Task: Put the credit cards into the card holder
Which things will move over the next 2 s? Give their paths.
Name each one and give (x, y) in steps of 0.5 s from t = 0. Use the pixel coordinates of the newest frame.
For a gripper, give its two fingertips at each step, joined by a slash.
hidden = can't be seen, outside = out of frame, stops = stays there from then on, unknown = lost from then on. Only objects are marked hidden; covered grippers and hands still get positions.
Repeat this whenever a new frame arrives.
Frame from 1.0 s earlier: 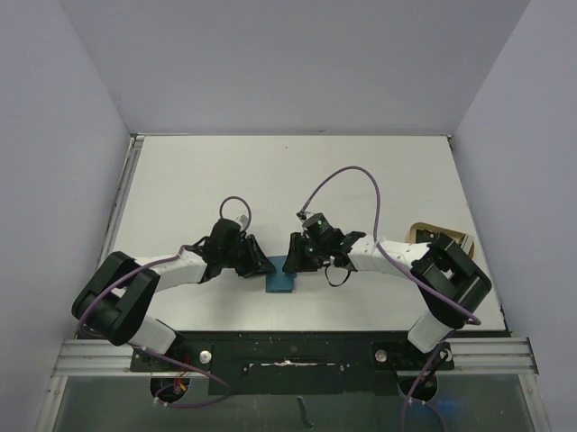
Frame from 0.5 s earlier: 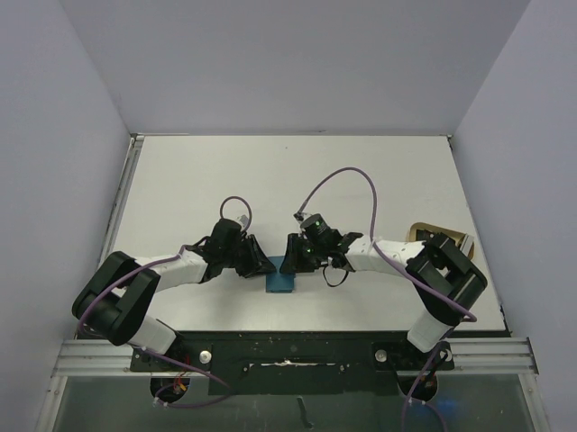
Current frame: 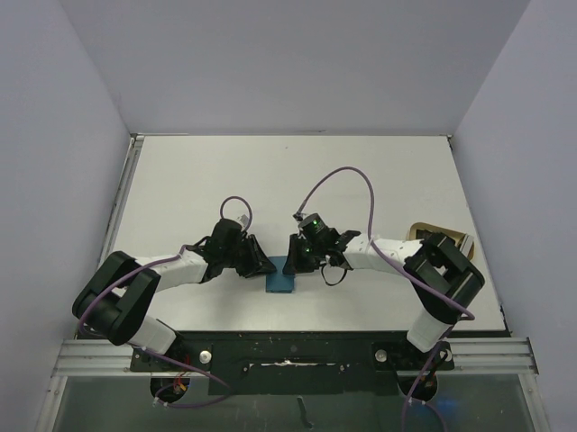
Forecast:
left gripper: (276, 268)/(273, 272) (276, 268)/(273, 272) (277, 268)/(274, 272) (267, 229)/(264, 232) (247, 218)/(242, 224)
right gripper: (286, 274)/(283, 270) (286, 274)/(283, 271) (287, 274)/(283, 272) (291, 260)/(286, 259) (318, 248)/(312, 235)

